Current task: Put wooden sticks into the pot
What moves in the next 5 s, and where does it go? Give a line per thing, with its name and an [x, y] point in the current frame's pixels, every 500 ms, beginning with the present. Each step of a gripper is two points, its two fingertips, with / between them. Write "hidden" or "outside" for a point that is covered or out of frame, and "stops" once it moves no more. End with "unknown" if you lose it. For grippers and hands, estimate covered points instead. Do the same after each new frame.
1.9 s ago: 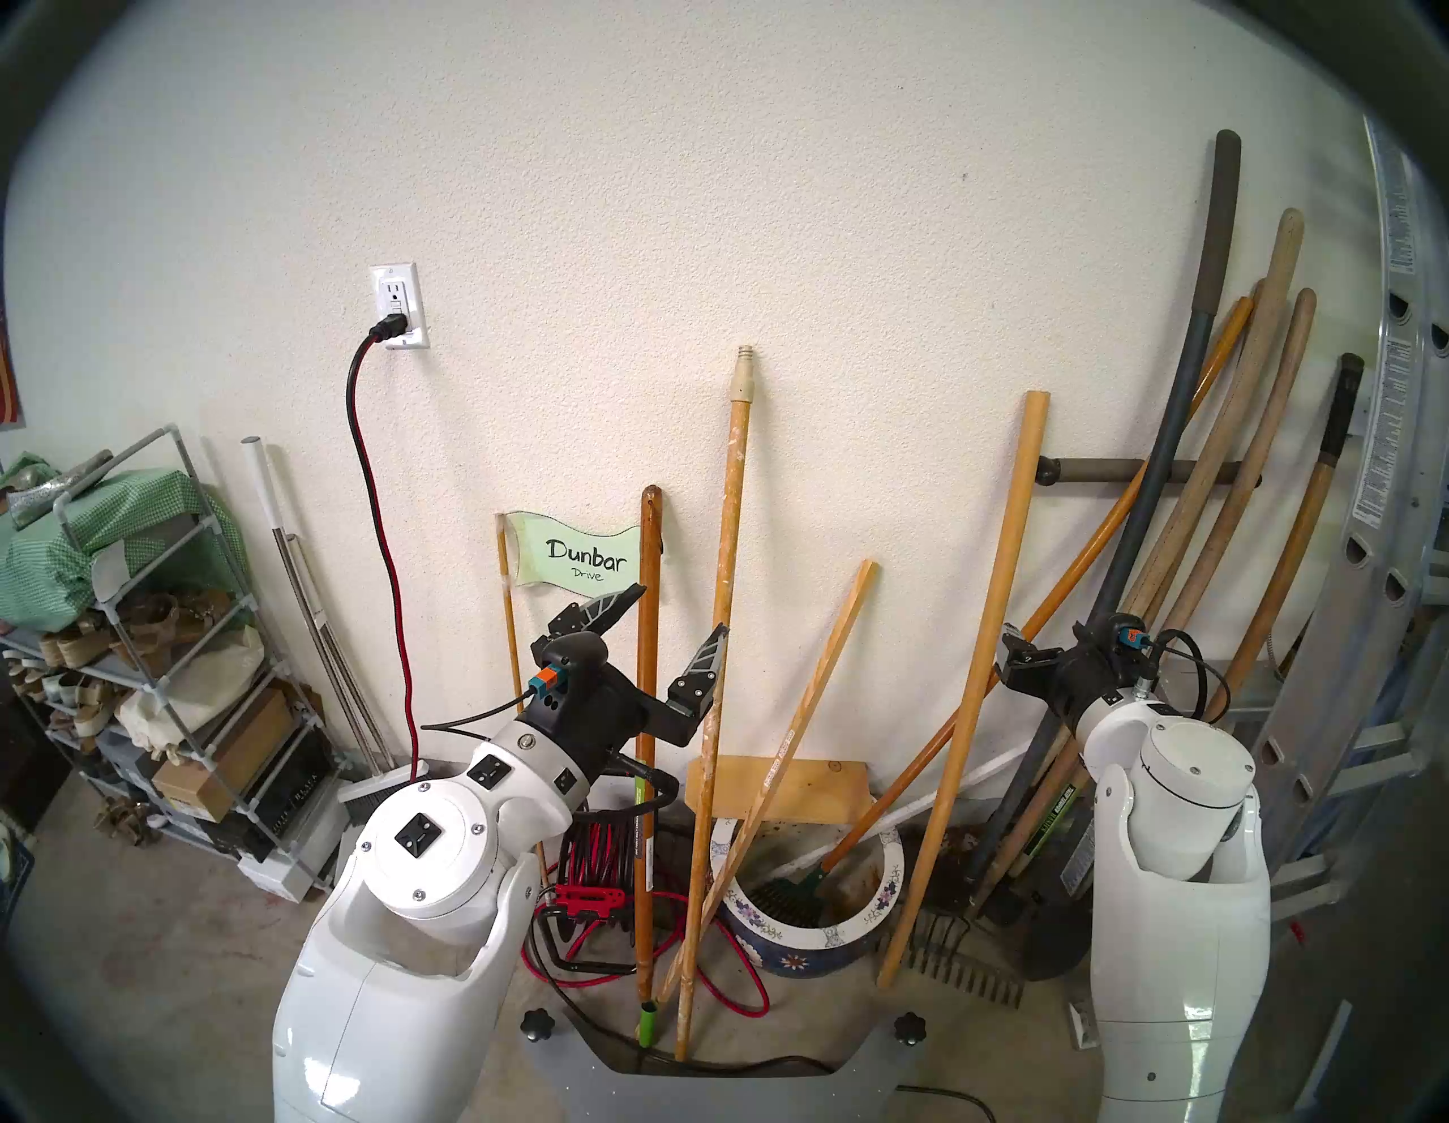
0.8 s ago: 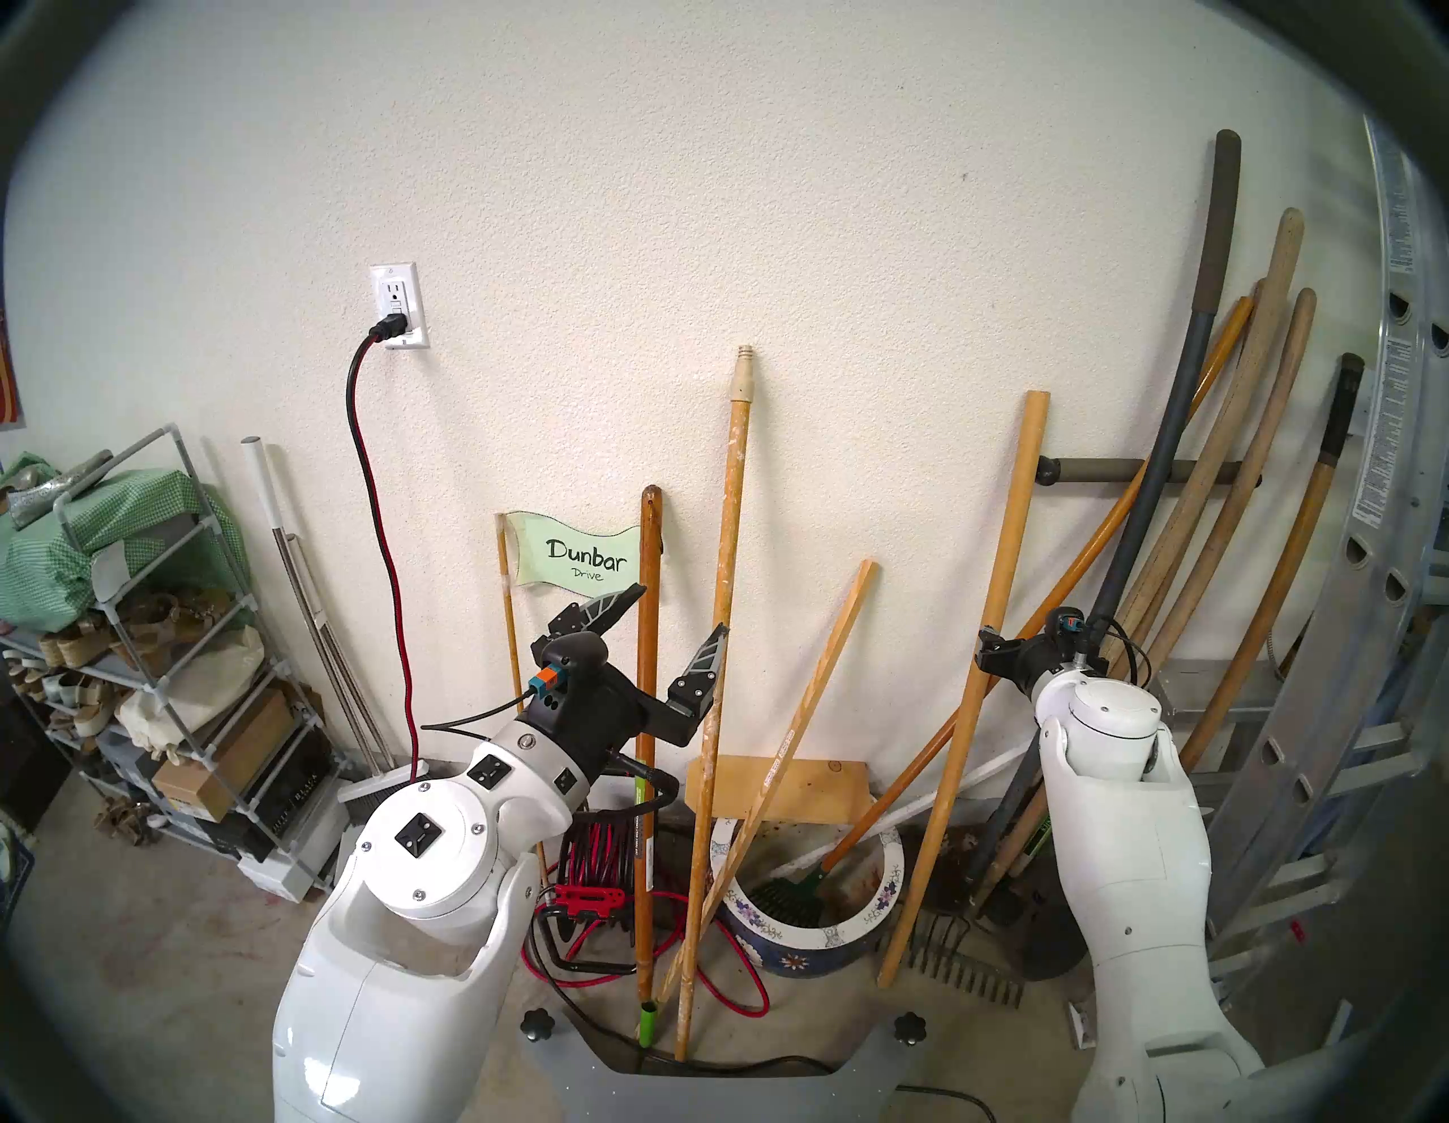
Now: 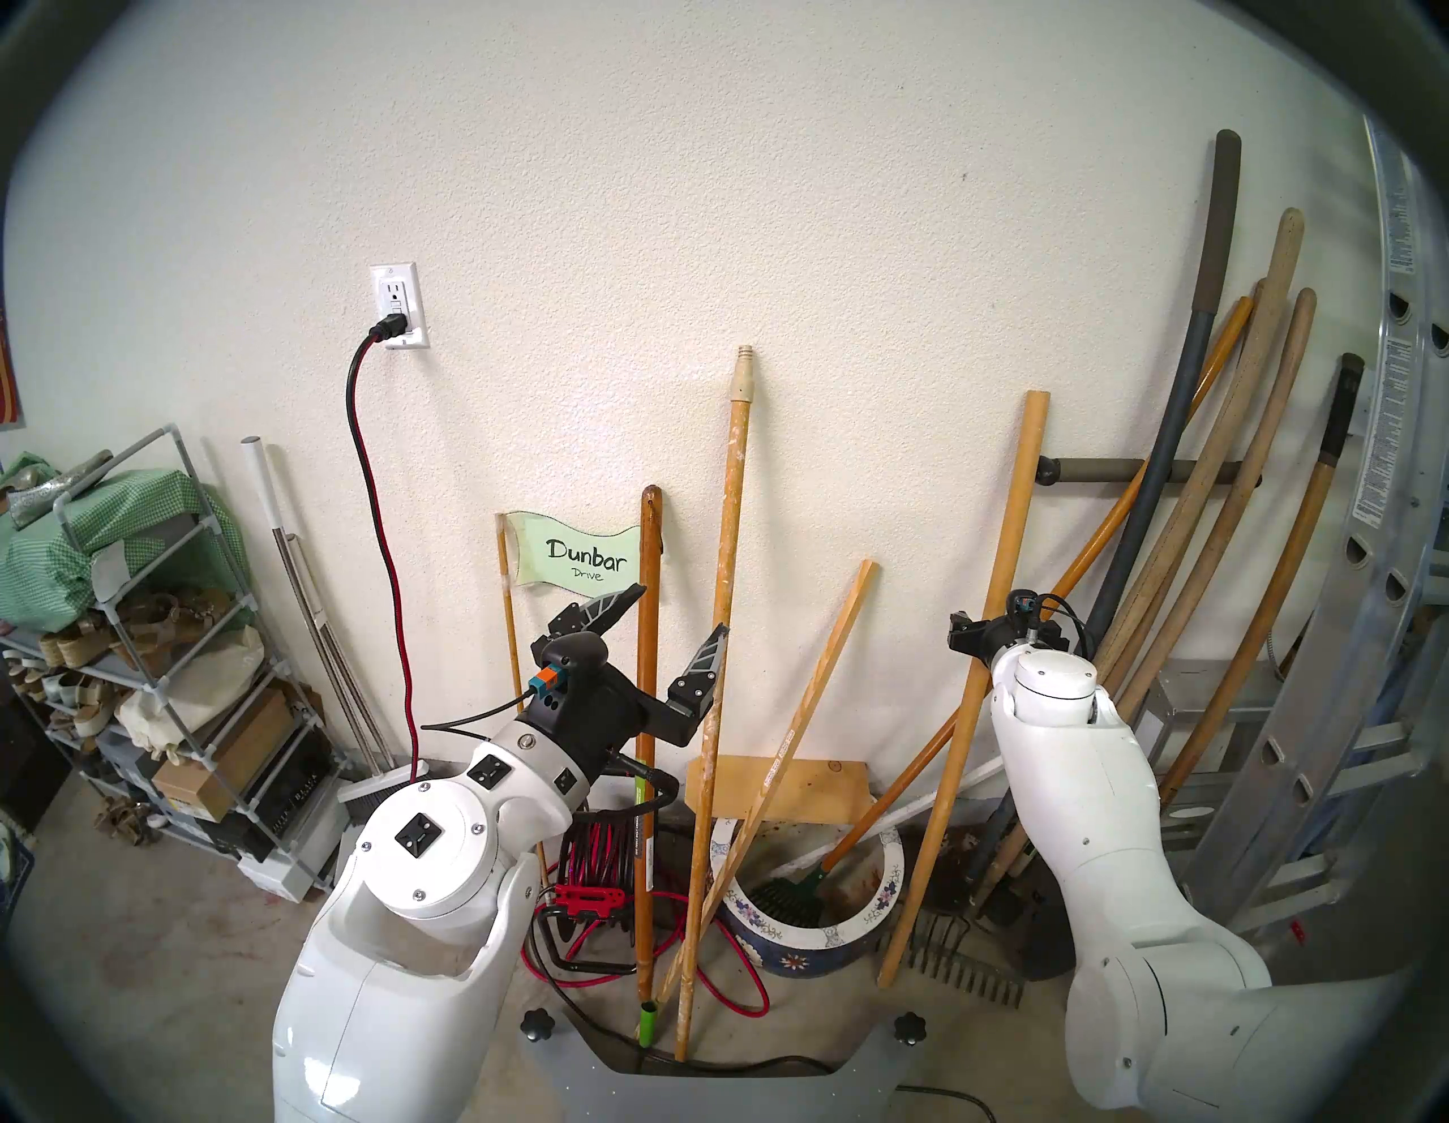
thick plain wooden stick: [974, 686] [974, 686] [969, 685] [965, 684] [970, 674] [997, 643] [1024, 611] [1044, 583] [1073, 544] [1083, 514] [1094, 484]
robot's right gripper: [1014, 615]/[959, 611] [1003, 609]/[950, 605] [1006, 604]/[954, 600] [987, 601]/[975, 599] [987, 597]/[975, 595] [1019, 570]/[1007, 568] [1036, 556]/[1024, 554] [1059, 525]/[1047, 524] [1085, 483]/[1072, 482] [1085, 464]/[1072, 464] [1093, 435]/[1080, 436]

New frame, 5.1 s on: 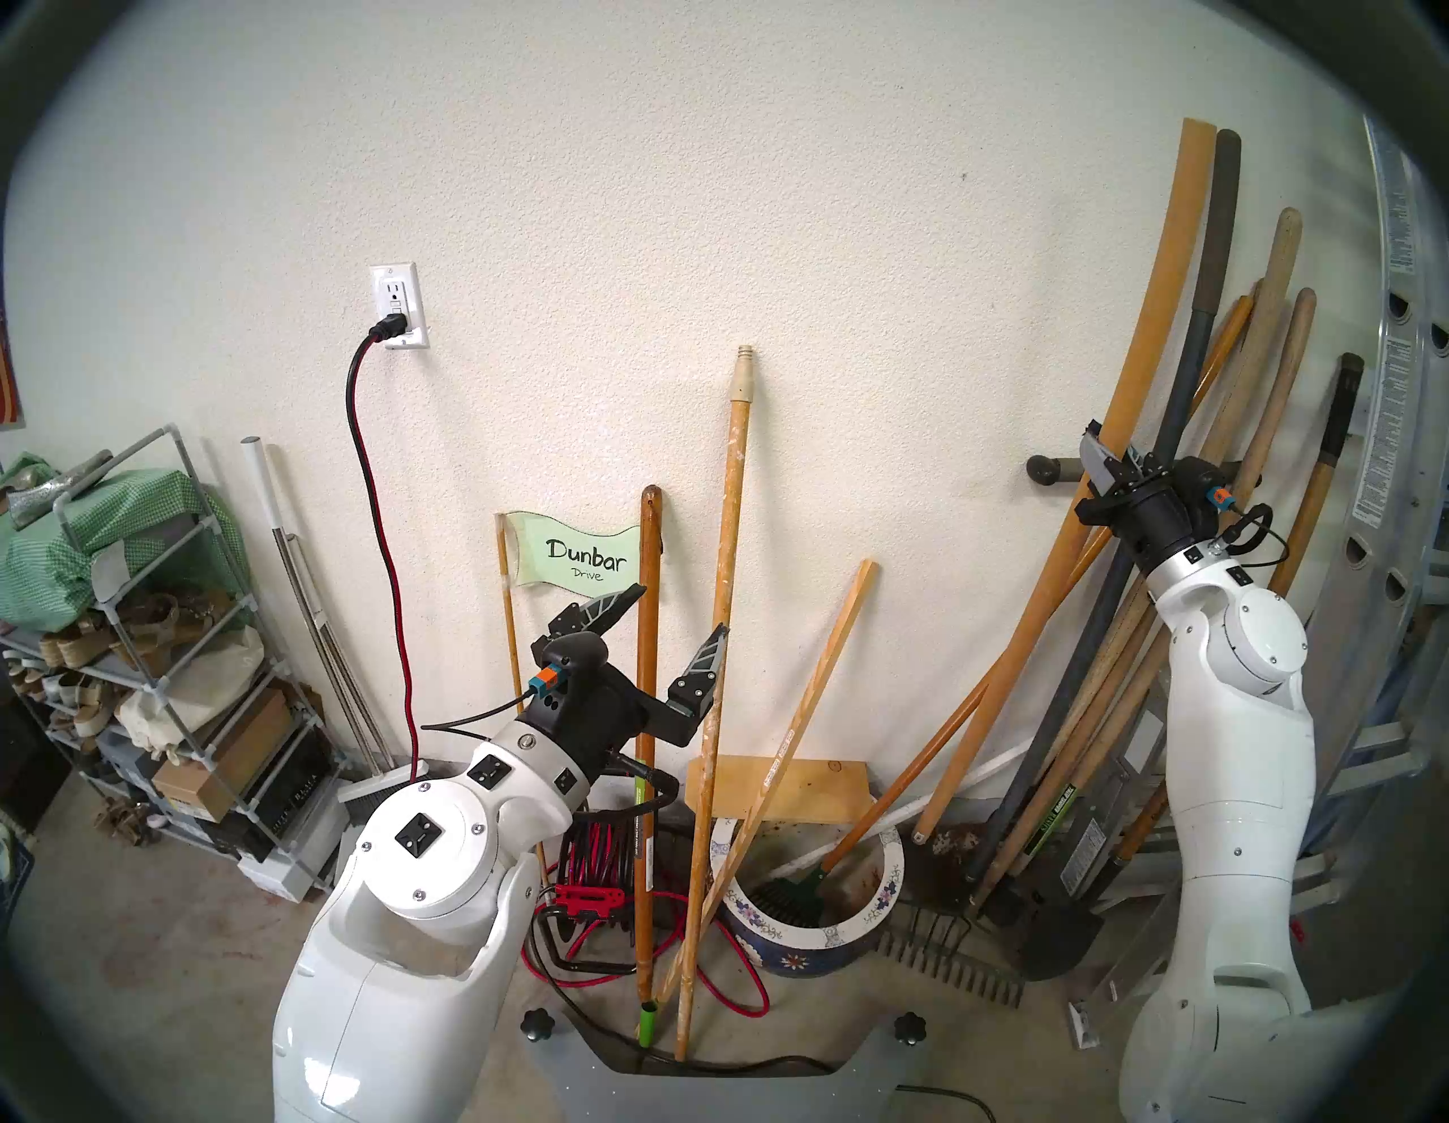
thick plain wooden stick: [1096, 478] [1126, 436] [1144, 429] [1152, 446] [1140, 465] [1128, 483] [1058, 518] [1018, 518] [1008, 488] [1003, 460] [999, 444]
robot's right gripper: [1099, 423]/[1086, 424] [1131, 368]/[1119, 370] [1153, 346]/[1142, 349] [1137, 376]/[1129, 379] [1116, 437]/[1112, 439] [1109, 425]/[1103, 424] [1054, 415]/[1046, 410] [1021, 412]/[1012, 407] [1007, 405]/[996, 402] [1007, 378]/[996, 374] [999, 375]/[987, 373]

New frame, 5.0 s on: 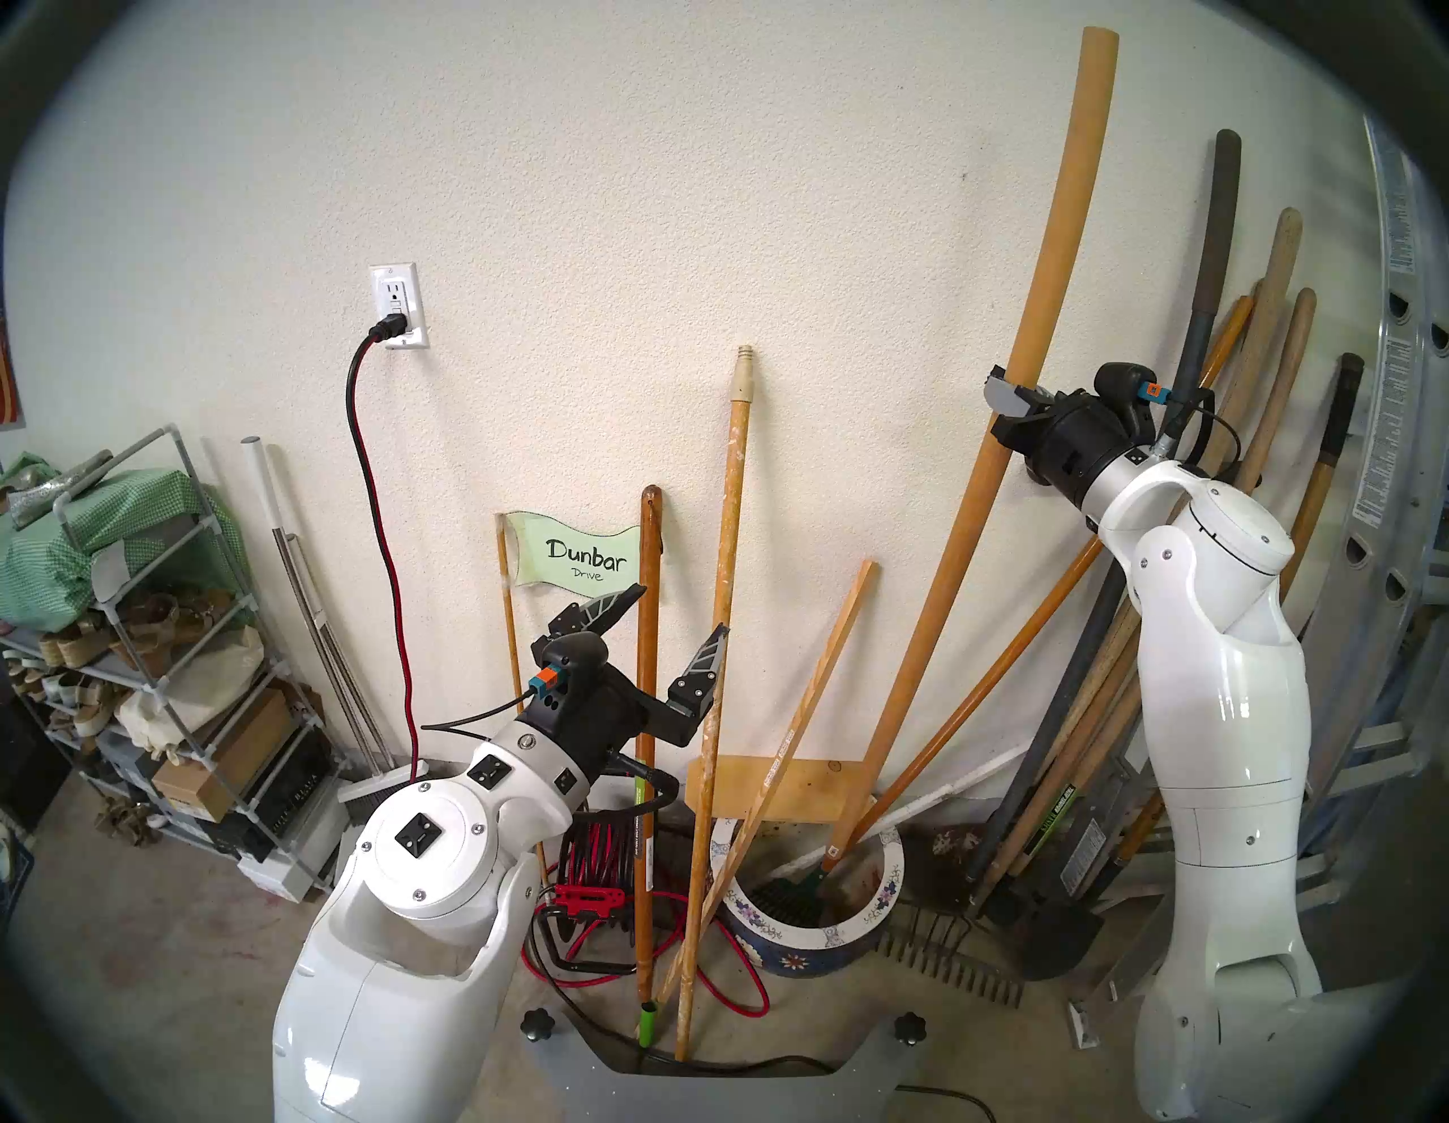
thick plain wooden stick: [999, 444] [989, 491] [979, 539] [964, 589] [935, 618] [924, 627] [917, 643] [908, 639] stops
robot's right gripper: [999, 375]/[987, 373] [993, 421]/[980, 420] [987, 472]/[974, 472] [966, 536]/[954, 535] [937, 570]/[926, 570] [928, 574]/[917, 573] [925, 593]/[914, 592] [917, 585]/[906, 584] [909, 581]/[899, 580] [907, 578]/[893, 577] [917, 542]/[888, 541]

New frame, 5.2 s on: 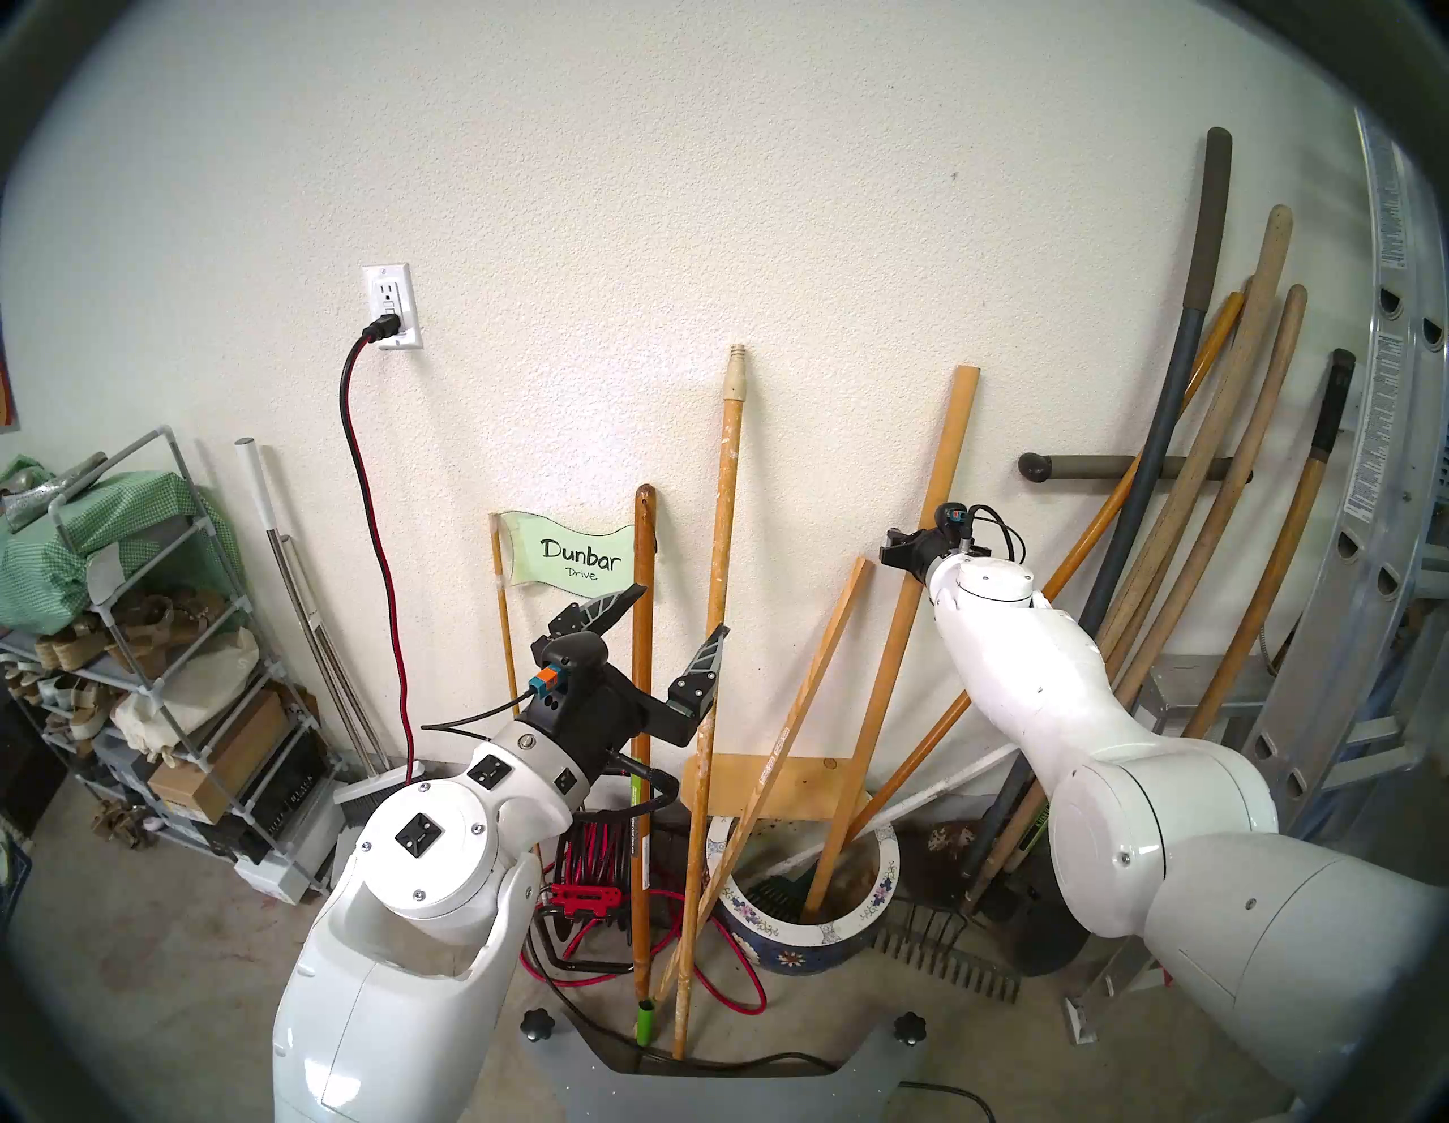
robot's right gripper: [927, 530]/[890, 530] [952, 511]/[912, 508] [955, 507]/[914, 505] [976, 497]/[927, 497] [996, 499]/[941, 501] [1004, 514]/[949, 517] [1018, 539]/[959, 540] [1037, 567]/[973, 565] [1038, 582]/[972, 578] stops

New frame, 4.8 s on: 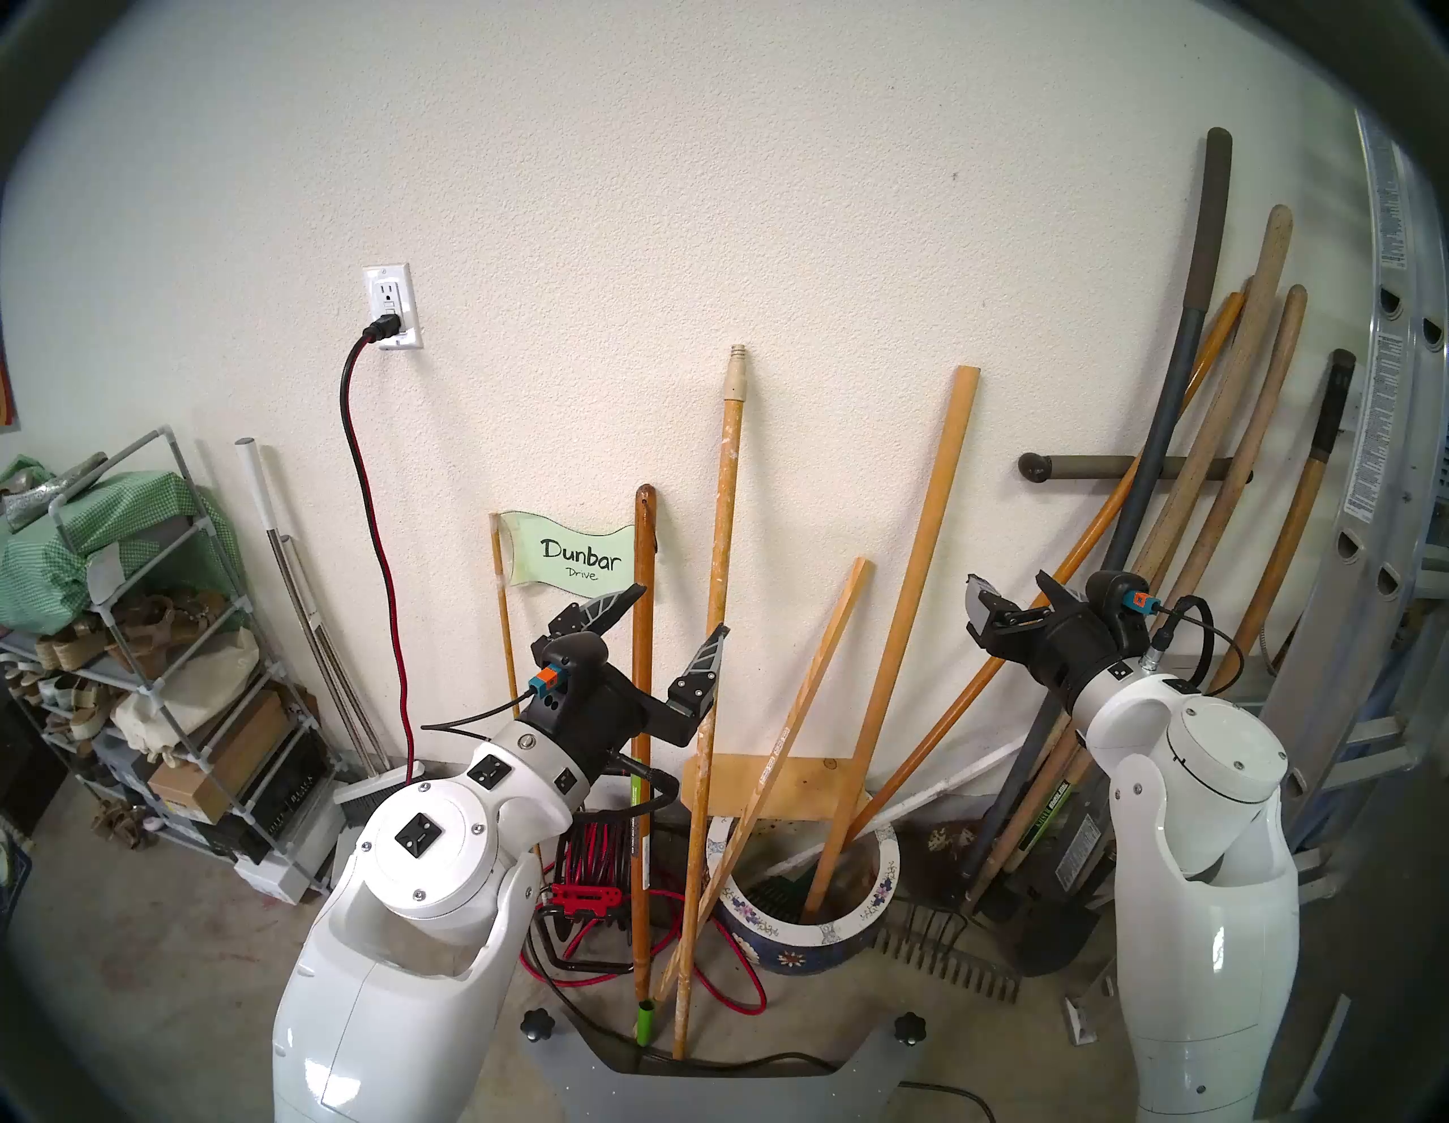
robot's right gripper: [1036, 581]/[970, 577] [1036, 581]/[970, 576] [1010, 588]/[945, 588] [948, 611]/[890, 612] [903, 626]/[847, 631] [868, 649]/[812, 657] [823, 676]/[767, 685] [781, 677]/[727, 689] [763, 669]/[710, 681] [751, 664]/[700, 674] [740, 651]/[689, 660]

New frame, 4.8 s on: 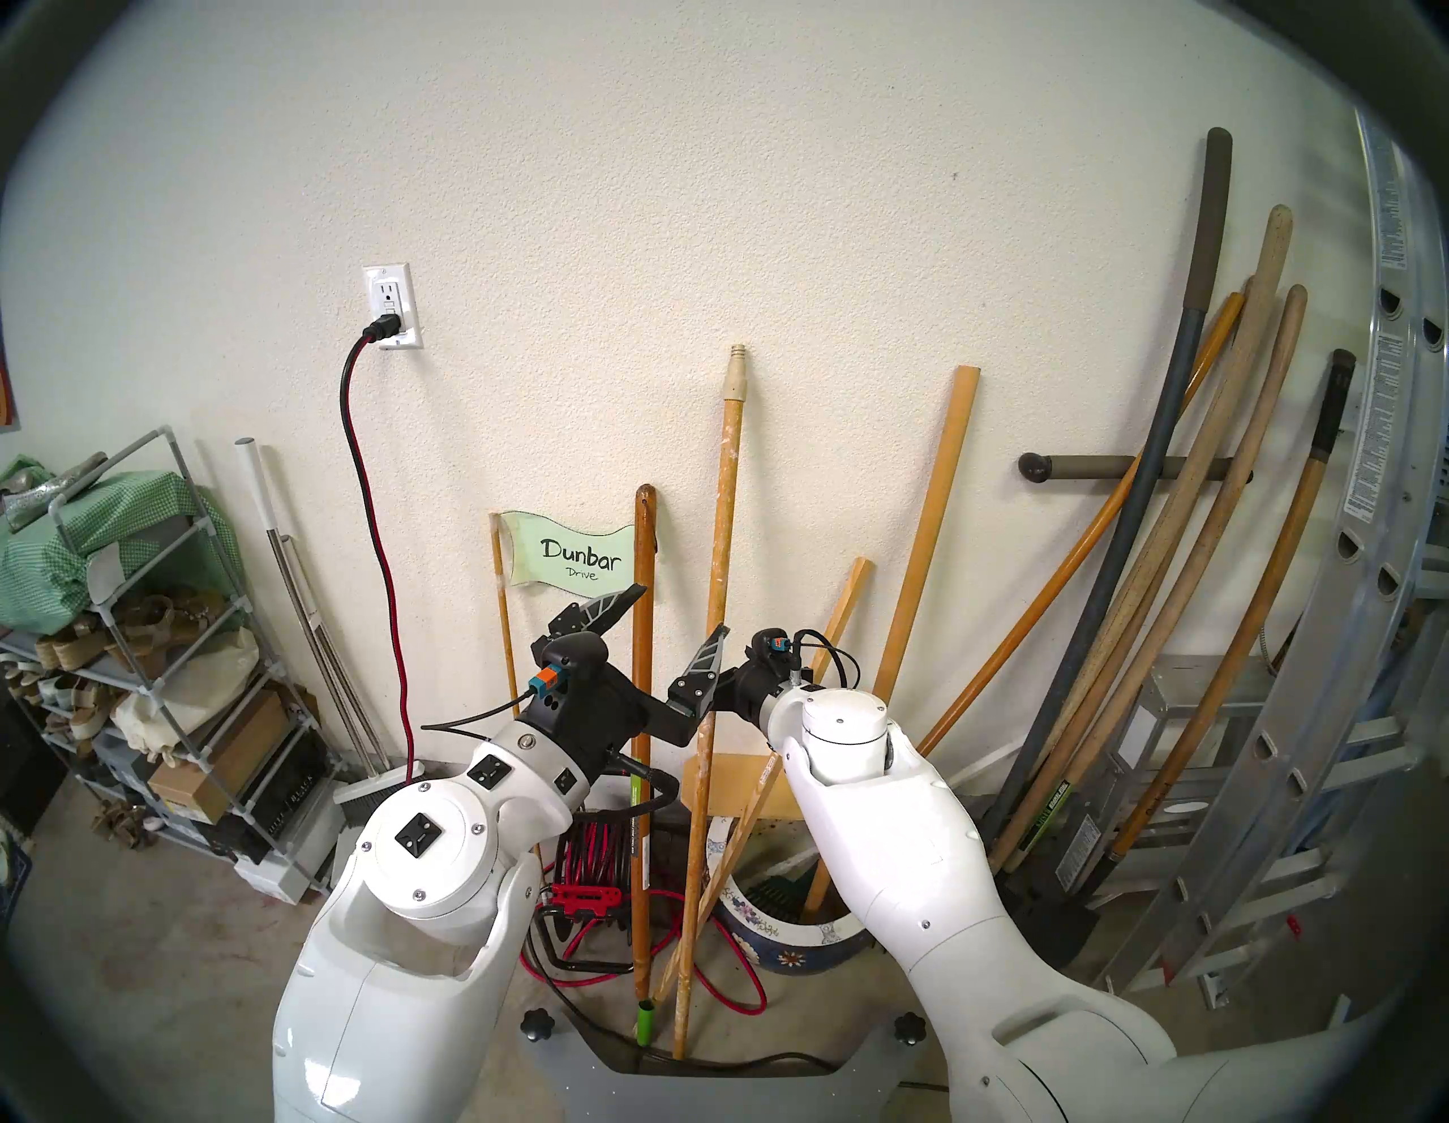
wooden stick with threaded tip: [709, 702] [709, 702] [709, 702] [724, 669] [742, 621] [758, 574] [808, 525] [865, 469] [909, 451] [950, 443] [983, 437]
robot's right gripper: [743, 653]/[692, 663] [737, 647]/[687, 656] [729, 646]/[680, 655] [720, 629]/[711, 630] [745, 579]/[737, 579] [754, 535]/[747, 536] [803, 488]/[795, 489] [866, 433]/[858, 434] [921, 378]/[913, 379] [954, 406]/[947, 407] [969, 432]/[962, 432]

